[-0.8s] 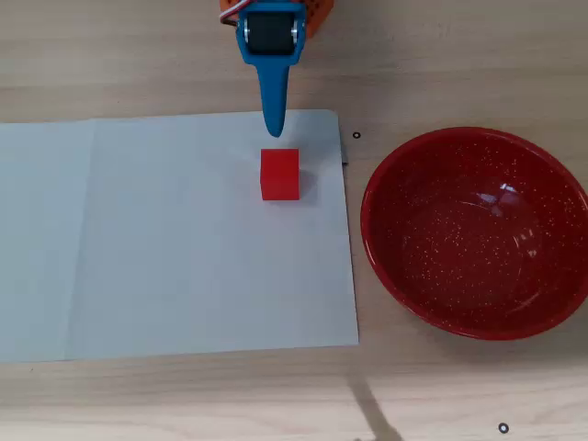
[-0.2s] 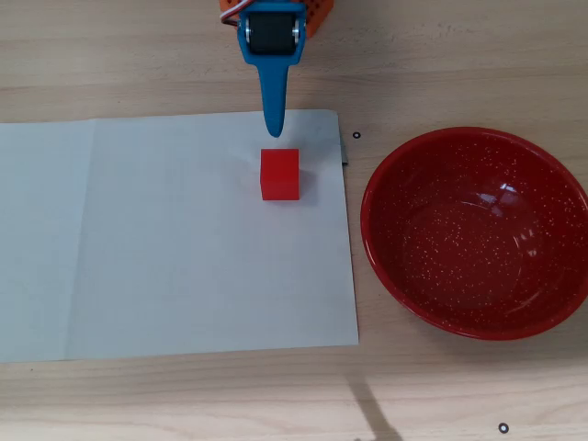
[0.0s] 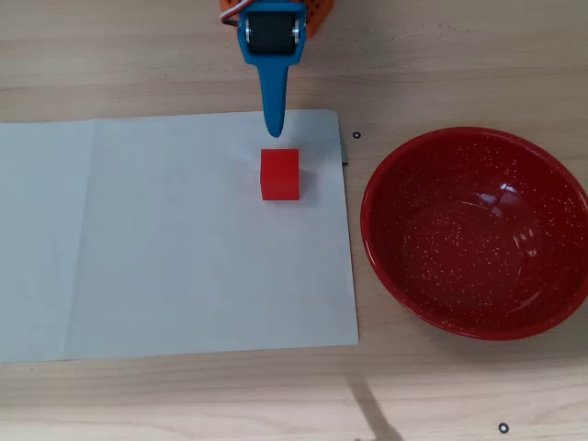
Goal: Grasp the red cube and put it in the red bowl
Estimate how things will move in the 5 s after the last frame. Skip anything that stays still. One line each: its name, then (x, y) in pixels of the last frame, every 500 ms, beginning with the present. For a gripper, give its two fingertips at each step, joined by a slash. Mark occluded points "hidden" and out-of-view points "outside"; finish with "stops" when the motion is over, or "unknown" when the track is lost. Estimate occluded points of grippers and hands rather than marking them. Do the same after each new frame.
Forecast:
blue gripper: (275, 135)/(275, 130) (272, 121)/(273, 118) (267, 102)/(268, 99) (265, 96)/(266, 91) (265, 149)/(267, 117) (266, 195)/(267, 140) (266, 219)/(267, 154) (279, 234)/(278, 164) (284, 235)/(281, 166) (284, 233)/(282, 165) (282, 212)/(281, 166)

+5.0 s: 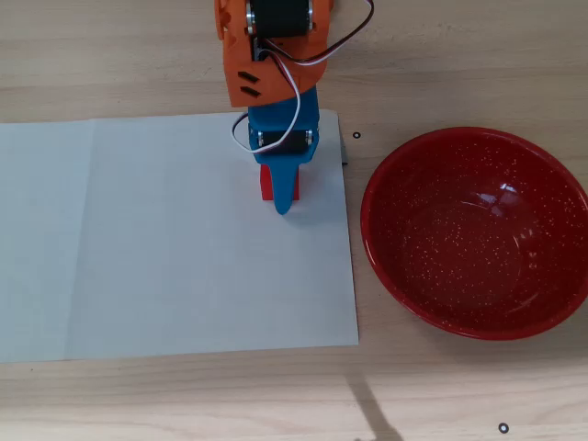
red cube: (279, 175) (278, 164) (297, 144) (386, 114) (483, 127) (489, 197) (504, 261) (499, 259) stops
blue gripper: (282, 212)/(281, 166) (269, 197)/(271, 154) (281, 178)/(282, 135) (374, 154)/(361, 115) (483, 165)/(450, 137) (495, 205)/(458, 178) (481, 210)/(441, 176) (396, 147)/(390, 140) (315, 99)/(313, 98) (289, 135)/(288, 130) (280, 143)/(280, 139)

